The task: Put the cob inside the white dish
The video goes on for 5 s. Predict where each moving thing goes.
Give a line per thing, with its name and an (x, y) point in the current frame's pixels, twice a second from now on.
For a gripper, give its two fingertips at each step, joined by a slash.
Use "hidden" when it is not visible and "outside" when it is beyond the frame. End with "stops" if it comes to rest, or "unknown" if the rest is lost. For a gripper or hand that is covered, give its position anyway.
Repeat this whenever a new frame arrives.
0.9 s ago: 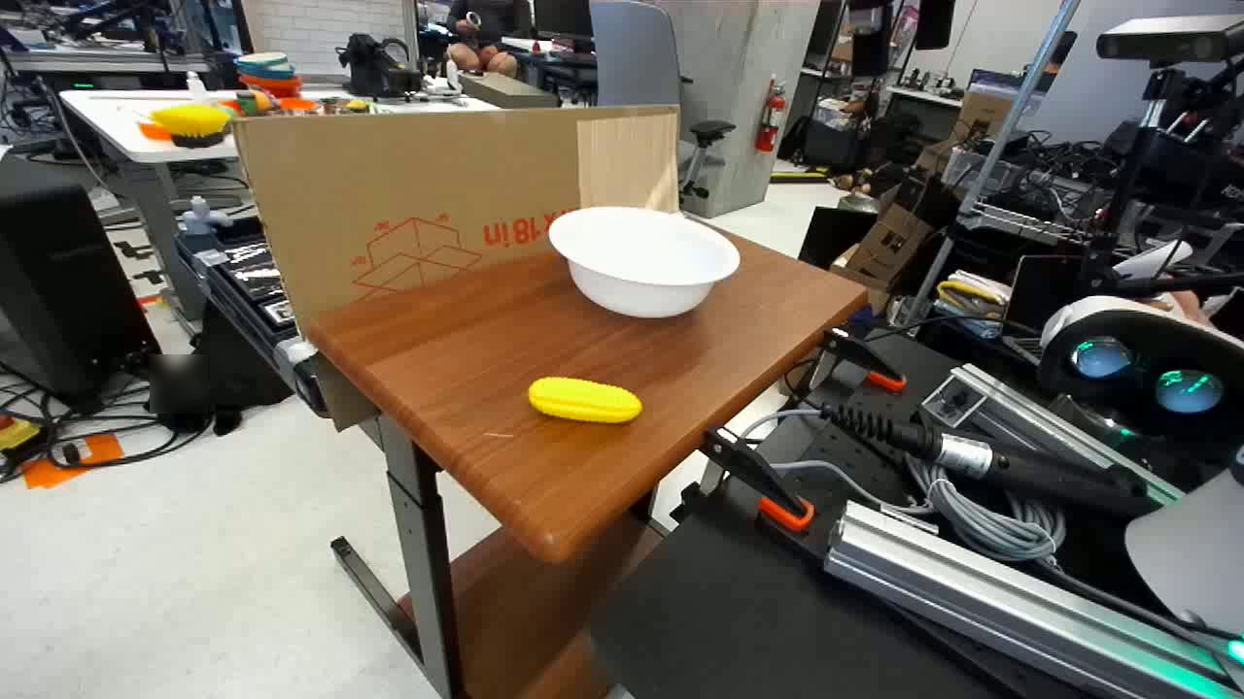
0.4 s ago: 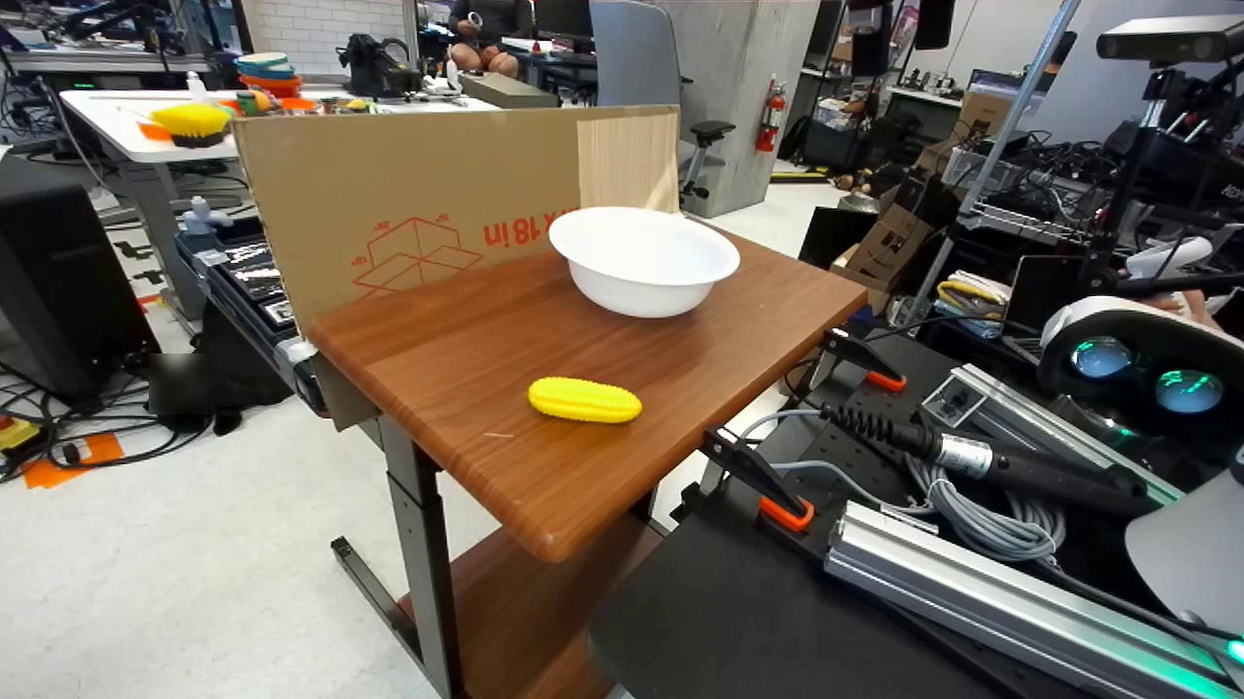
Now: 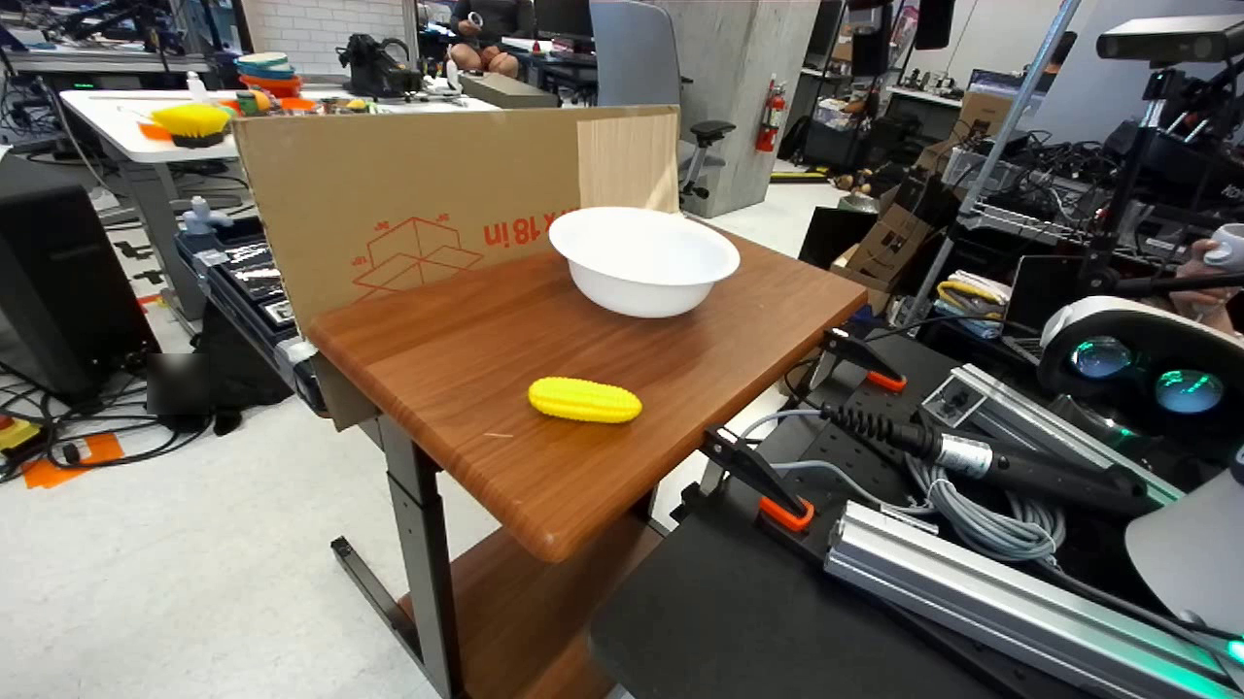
gripper: (930, 48)/(871, 74) (902, 44)/(846, 70) (762, 86)/(719, 124) (659, 143)/(637, 198) (657, 138)/(636, 193) (652, 136)/(625, 190) (545, 164)/(515, 221) (474, 268)/(460, 341) (517, 366)/(518, 431) (553, 377)/(557, 438) (582, 386)/(583, 435)

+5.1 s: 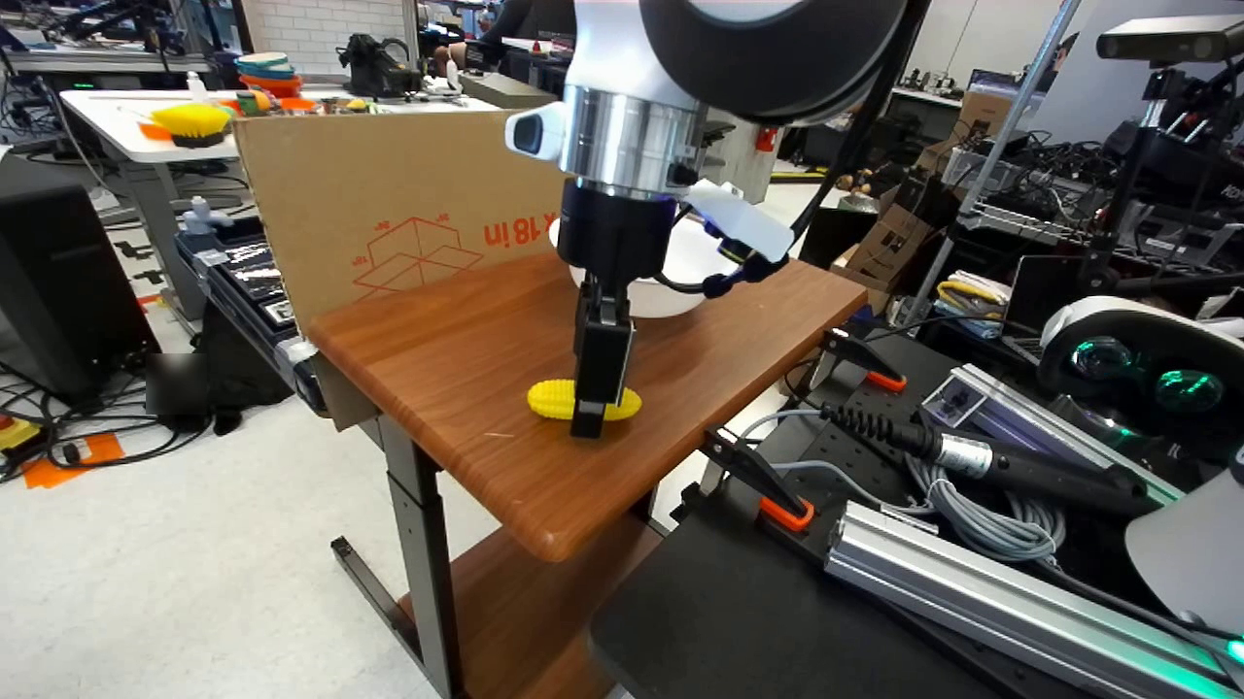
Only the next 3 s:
yellow corn cob: (585, 400) (581, 359) (651, 257) (666, 209) (620, 218) (597, 235) (602, 260)
gripper: (585, 388)/(585, 432) (582, 377)/(579, 395) (649, 245)/(644, 257) (717, 197)/(707, 204) (634, 211)/(622, 218) (594, 249)/(581, 256) (604, 257)/(570, 275)

